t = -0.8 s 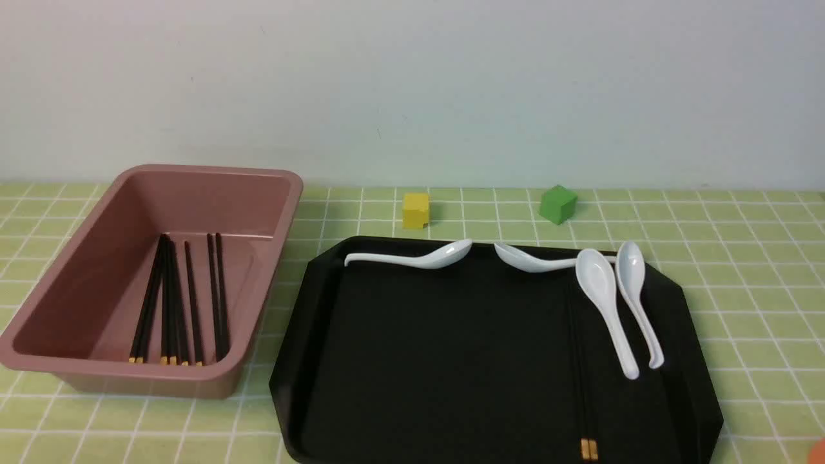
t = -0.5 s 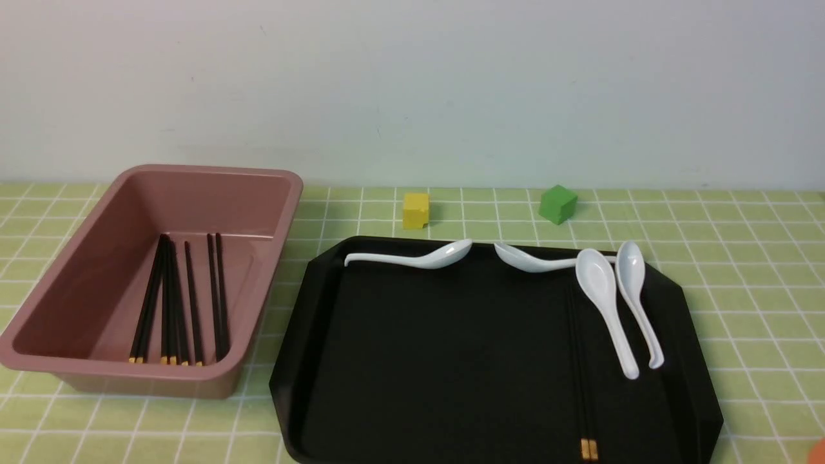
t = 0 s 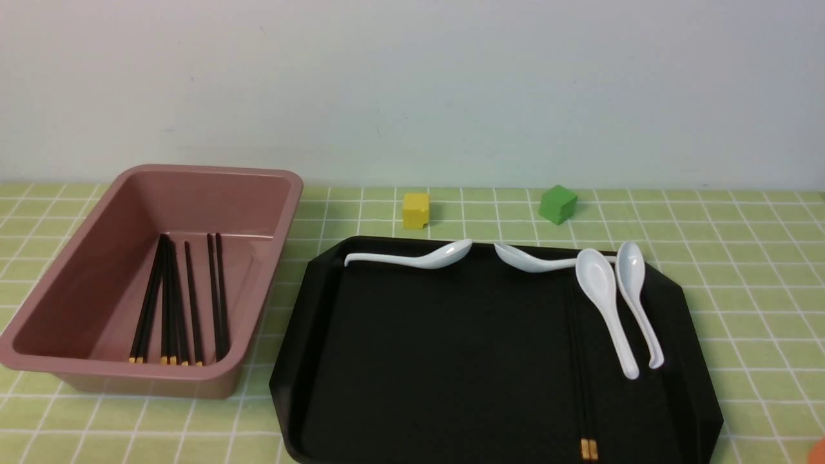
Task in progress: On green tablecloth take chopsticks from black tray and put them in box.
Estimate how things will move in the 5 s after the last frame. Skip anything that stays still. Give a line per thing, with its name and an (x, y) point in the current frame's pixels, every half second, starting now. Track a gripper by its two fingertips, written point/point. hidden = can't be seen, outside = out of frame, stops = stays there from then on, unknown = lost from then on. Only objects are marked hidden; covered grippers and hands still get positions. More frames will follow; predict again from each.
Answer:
pair of black chopsticks with gold ends: (580, 370) (580, 370) (580, 370) (580, 370) (580, 370) (579, 370) (576, 370) (573, 371) (529, 353) (318, 260) (184, 290)
robot's right gripper: outside outside outside outside outside outside (594, 404)/(616, 405) (578, 428)/(606, 428) (543, 392)/(559, 393) (298, 216)/(314, 217) (189, 300)/(222, 297)

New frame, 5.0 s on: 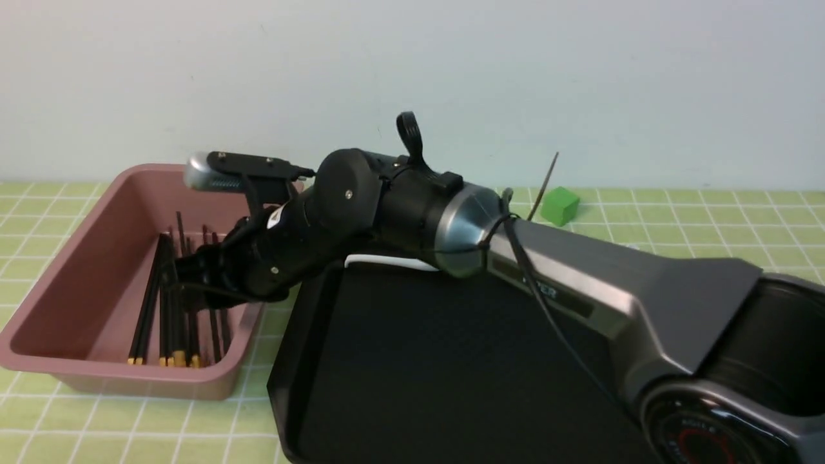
robot's right gripper: (189, 300)/(222, 297) (266, 262)/(267, 262) (530, 114)/(532, 113) outside (808, 389)/(810, 386) (806, 390)/(810, 385) outside/(819, 463) outside outside stops

